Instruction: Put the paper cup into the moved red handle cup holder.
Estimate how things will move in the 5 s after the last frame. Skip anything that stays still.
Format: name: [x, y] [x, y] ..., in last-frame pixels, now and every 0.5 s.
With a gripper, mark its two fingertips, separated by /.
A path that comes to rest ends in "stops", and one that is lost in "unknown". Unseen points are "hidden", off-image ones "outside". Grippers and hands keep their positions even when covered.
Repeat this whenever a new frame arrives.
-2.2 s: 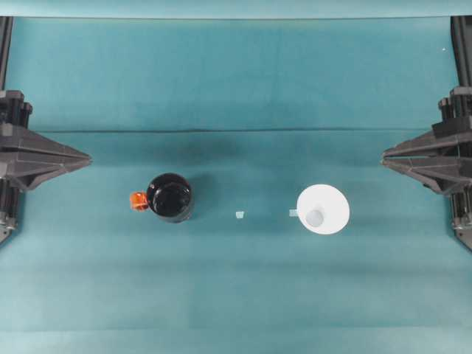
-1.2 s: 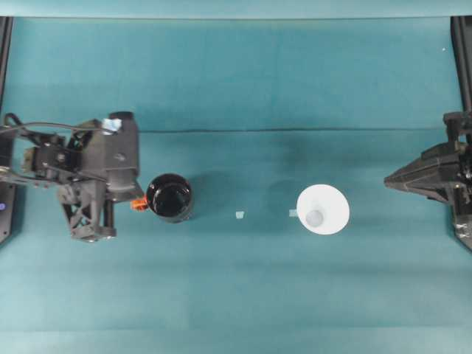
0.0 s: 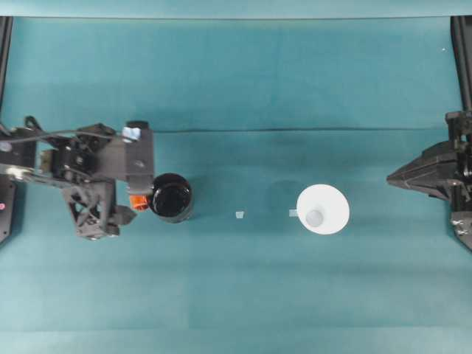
black cup holder with red handle: [167, 198] [167, 198] [167, 198] [167, 197] [168, 196] [188, 191] [217, 192] [235, 200] [236, 204] stops
robot's left gripper: [141, 173]/[143, 220] [154, 182]/[156, 227] [148, 181]/[150, 224] [150, 181]/[152, 223] [152, 196]/[153, 208] [164, 189]/[164, 202] [209, 188]/[208, 202] [216, 195]/[216, 209] [217, 203]/[217, 216] stops

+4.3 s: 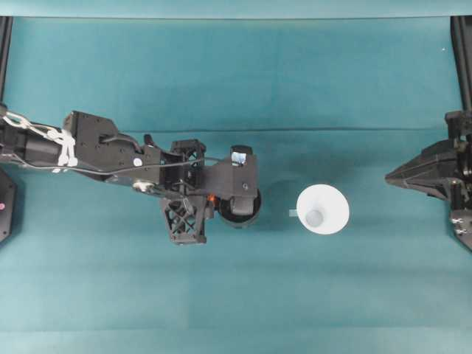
white paper cup: [323, 209] [323, 209] [323, 209] [323, 209] [323, 209] [323, 209] [323, 209] [323, 209] [323, 209] [323, 209] [317, 198]
robot's left gripper: [219, 201]/[219, 213] [219, 202]/[218, 214] [220, 194]/[218, 221] [213, 185]/[210, 229] [164, 170]/[158, 220] [147, 172]/[141, 222] stops
robot's right gripper: [390, 177]/[390, 177] [390, 177]/[390, 177] [390, 177]/[390, 177] [390, 177]/[390, 177] [399, 168]/[399, 167] [391, 175]/[402, 138] [376, 186]/[396, 141] [336, 200]/[360, 157] [322, 204]/[345, 164] [324, 199]/[340, 172] [329, 191]/[330, 190]

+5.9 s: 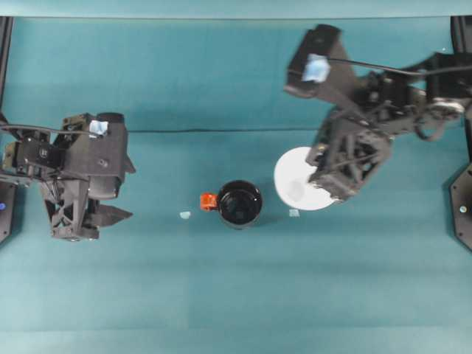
white paper cup: [306, 178] [264, 187] [237, 195] [238, 198] [239, 200] stops
robot's left gripper: [141, 169]/[137, 219] [141, 169]/[136, 219] [141, 169]/[136, 219] [141, 169]/[136, 219] [141, 167]/[137, 217] [140, 168]/[135, 219] [135, 169]/[130, 220] [132, 174]/[125, 225] [134, 172]/[126, 225] [125, 168]/[117, 222] [126, 168]/[117, 222]
robot's right gripper: [309, 155]/[310, 154] [252, 161]/[252, 160] [240, 172]/[240, 171] [241, 176]/[241, 175] [241, 184]/[244, 175] [234, 217]/[247, 171] [232, 175]/[245, 120] [257, 211]/[259, 147] [348, 216]/[342, 154] [368, 211]/[363, 151] [369, 212]/[364, 152]

